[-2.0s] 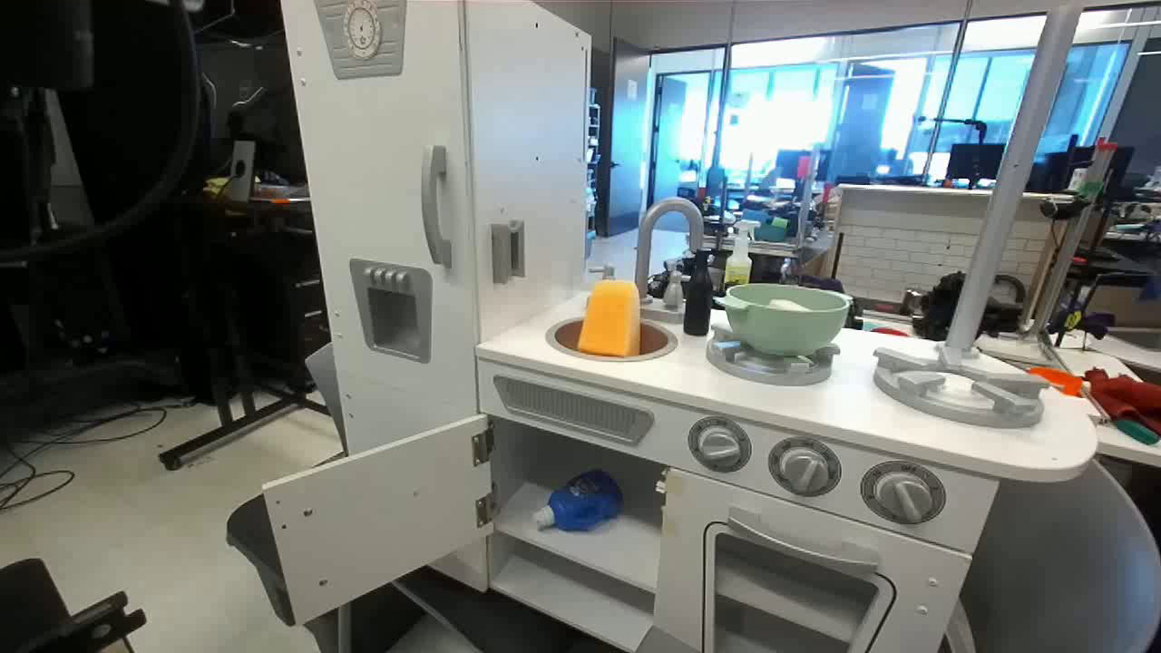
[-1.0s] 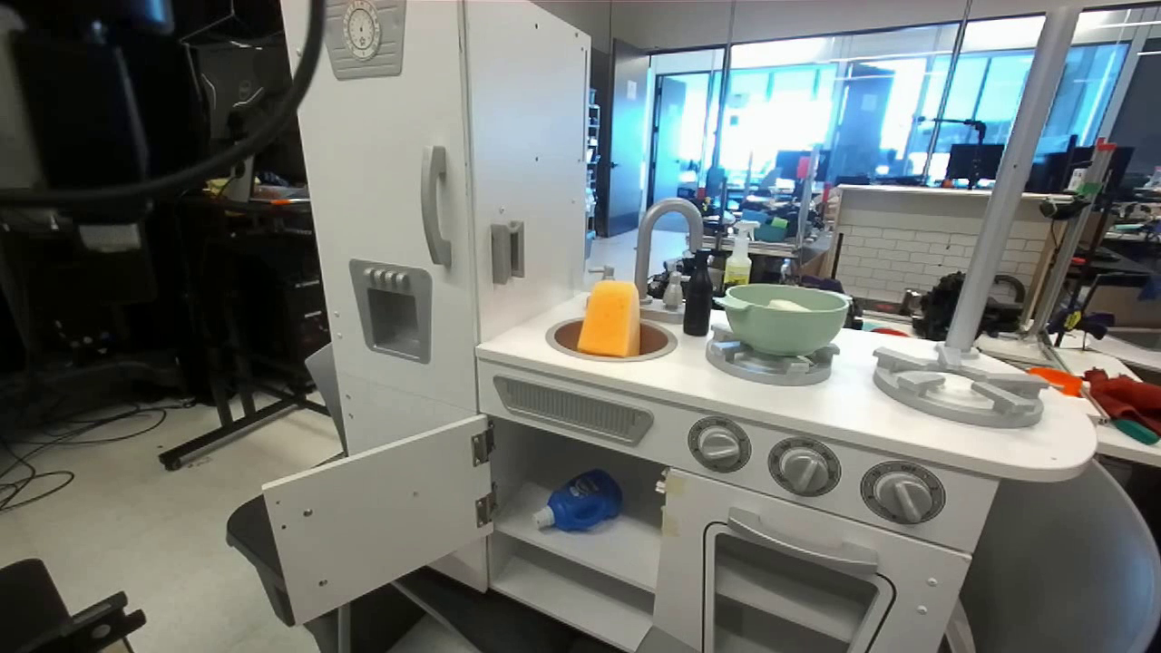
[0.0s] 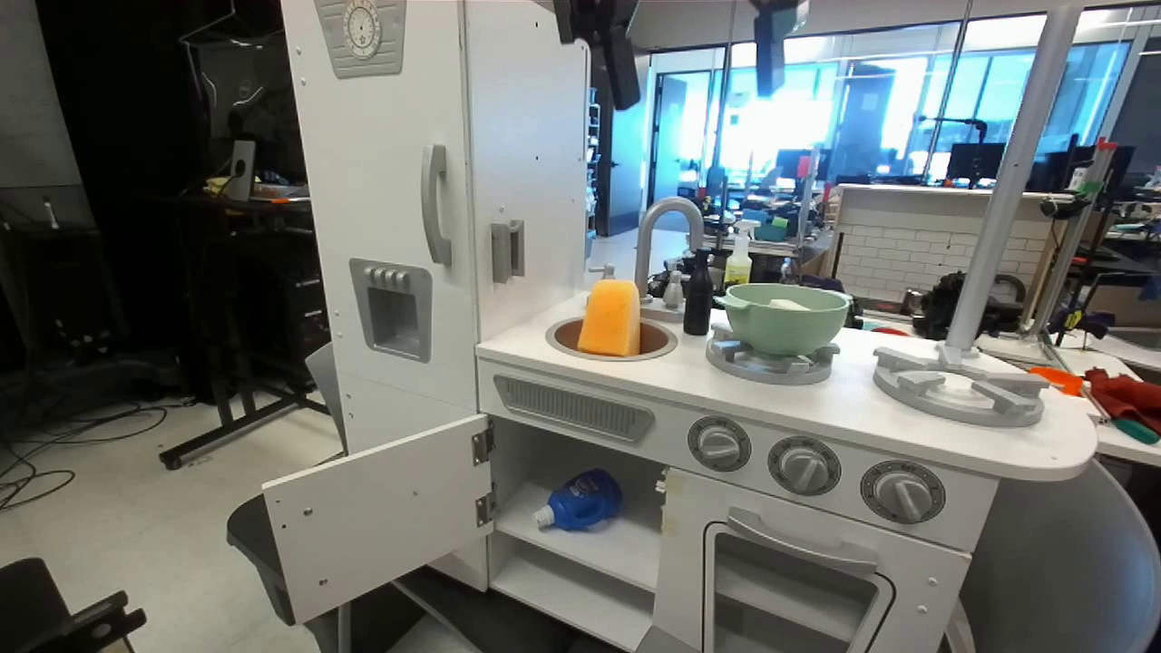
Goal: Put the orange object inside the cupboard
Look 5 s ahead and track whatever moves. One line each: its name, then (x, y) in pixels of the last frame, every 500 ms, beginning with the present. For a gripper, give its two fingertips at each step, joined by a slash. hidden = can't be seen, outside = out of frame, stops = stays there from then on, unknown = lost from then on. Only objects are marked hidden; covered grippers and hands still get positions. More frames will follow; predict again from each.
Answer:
orange sponge: (610, 323) (610, 323) (610, 323) (610, 323) (610, 323) (610, 323) (617, 326) (631, 313) (606, 324) (546, 454) (543, 529)
gripper: (769, 93)/(636, 109) (697, 251)/(606, 244) (678, 336)/(598, 324) (638, 296)/(562, 289) (645, 323)/(573, 317) (654, 331)/(588, 325) (636, 340)/(608, 337) (642, 318)/(632, 317) (632, 311)/(620, 309) (532, 458)/(517, 453) (546, 555)/(534, 549)

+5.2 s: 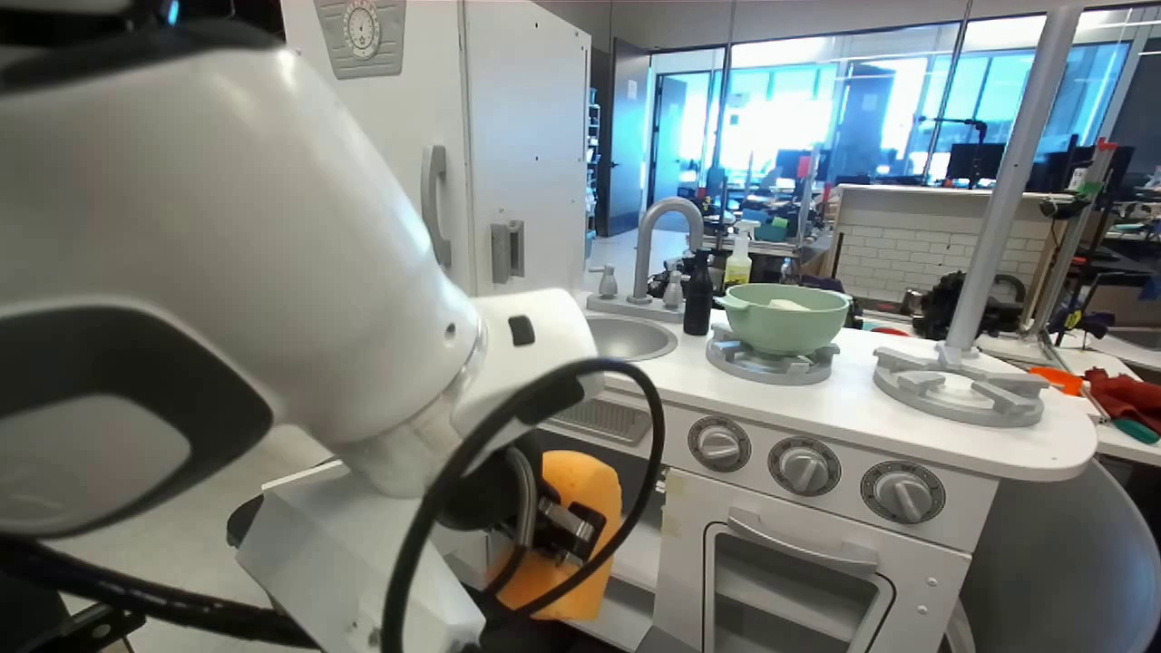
orange sponge: (555, 533) (552, 596) (582, 555) (615, 530) (622, 514) stops
gripper: (561, 551)/(549, 545) outside/(543, 649) (576, 562)/(567, 558) (620, 530)/(611, 527) (625, 514)/(617, 511) (642, 508)/(609, 497) (639, 543)/(578, 524) (636, 545)/(572, 526) (634, 525)/(561, 512) (638, 428)/(552, 422) (658, 207)/(568, 215)

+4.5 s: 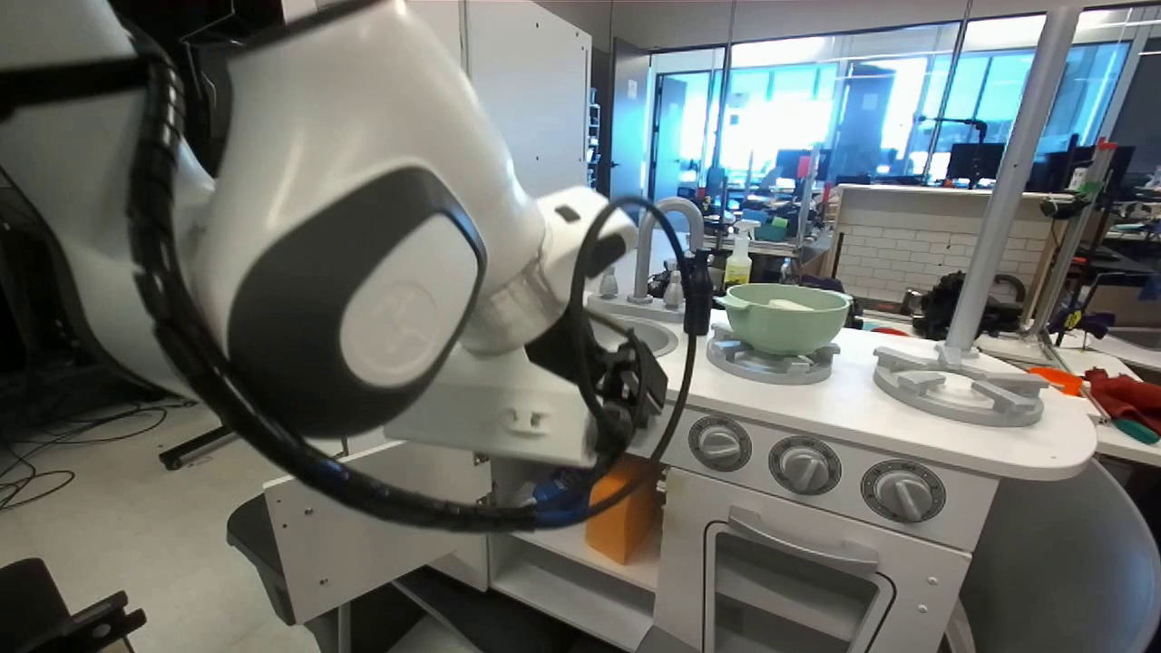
gripper: (639, 416)/(553, 411) (658, 194)/(568, 203) (722, 66)/(628, 81) (765, 122)/(675, 131) (756, 202)/(679, 202) (742, 258)/(673, 253) (739, 275)/(672, 268) (735, 277)/(668, 269) (731, 275)/(666, 267) (725, 280)/(672, 273) (709, 280)/(687, 277)

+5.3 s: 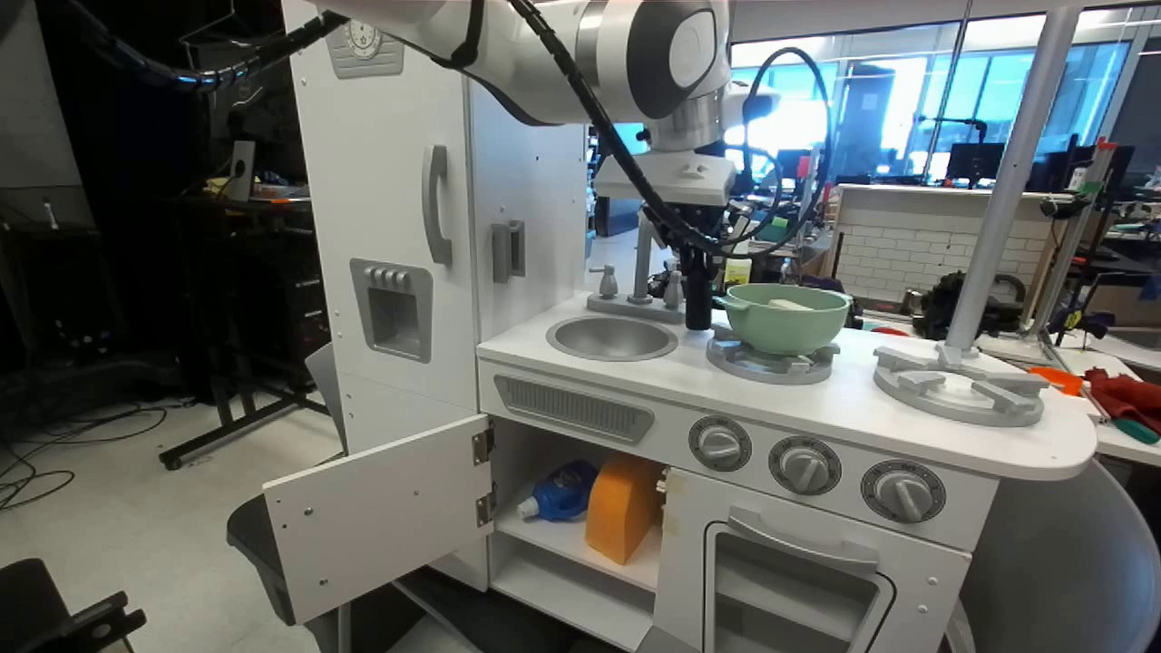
black bottle: (698, 290) (734, 272) (724, 229) (687, 223) (674, 255) (648, 287) (626, 320) (607, 354) (601, 378) (614, 399) (603, 413)
gripper: (712, 277)/(690, 274) (749, 262)/(725, 259) (738, 213)/(714, 210) (700, 208)/(676, 205) (692, 242)/(667, 239) (664, 274)/(637, 268) (648, 312)/(618, 304) (620, 341)/(585, 329) (627, 355)/(587, 342) (644, 376)/(604, 365) (624, 384)/(579, 367)

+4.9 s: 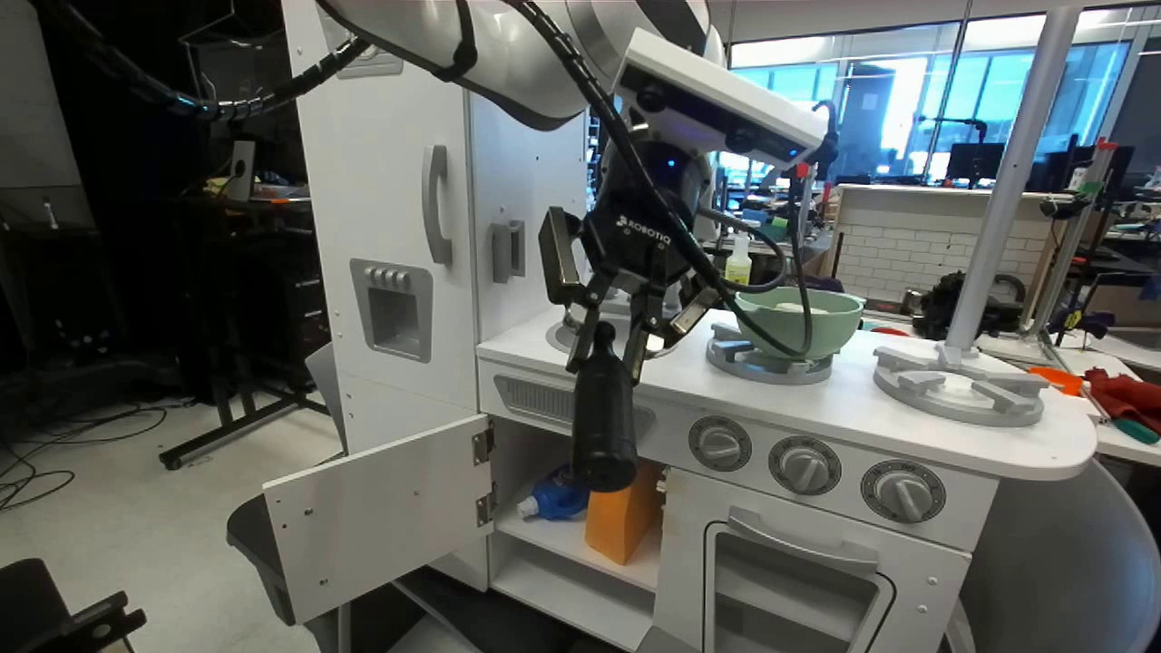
black bottle: (604, 412) (594, 414) (584, 405) (558, 450) hidden hidden hidden (317, 637) (319, 512) (361, 475) (491, 493)
gripper: (626, 385)/(582, 368) (616, 383)/(571, 360) (614, 369)/(566, 343) (598, 401)/(547, 378) (542, 474)/(485, 459) (470, 586)/(410, 586) outside outside (339, 458)/(295, 453) (374, 435)/(336, 430) (513, 462)/(483, 457)

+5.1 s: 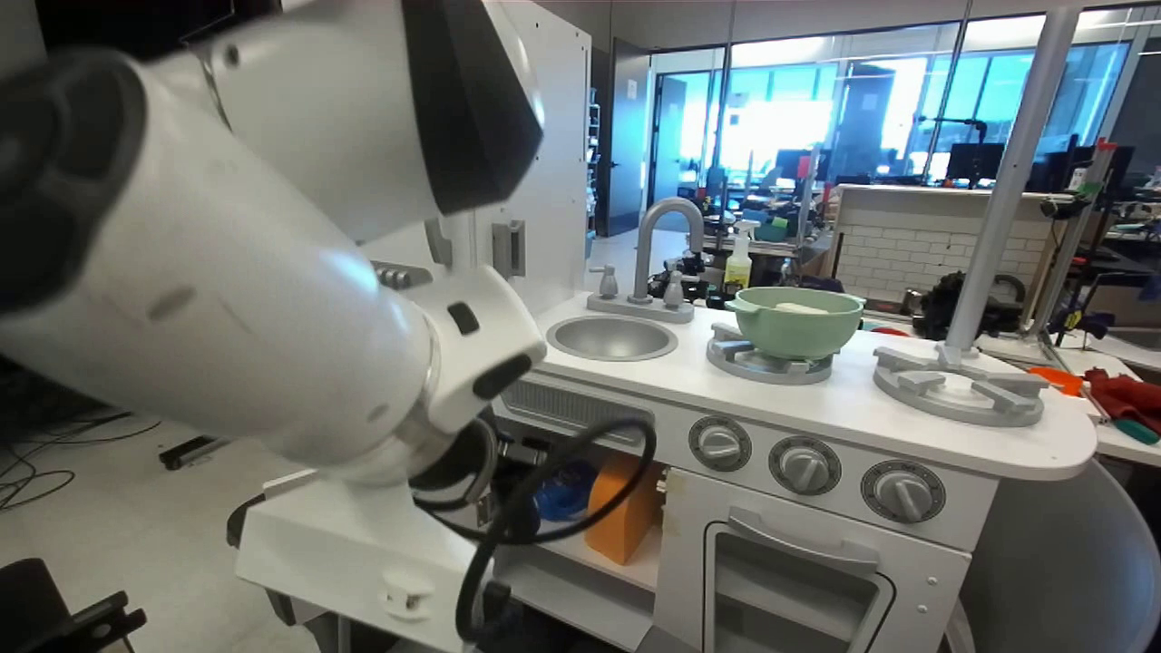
black bottle: (508, 495) (516, 516) hidden hidden hidden hidden (590, 490) stops
gripper: (518, 477)/(488, 471) (520, 506)/(495, 497) (575, 464)/(553, 460) (582, 462)/(561, 459) (590, 459)/(550, 451) (592, 461)/(534, 449) (585, 482)/(523, 466) (559, 471)/(491, 455) (465, 418)/(388, 408) (332, 352)/(242, 354) (297, 422)/(204, 422)

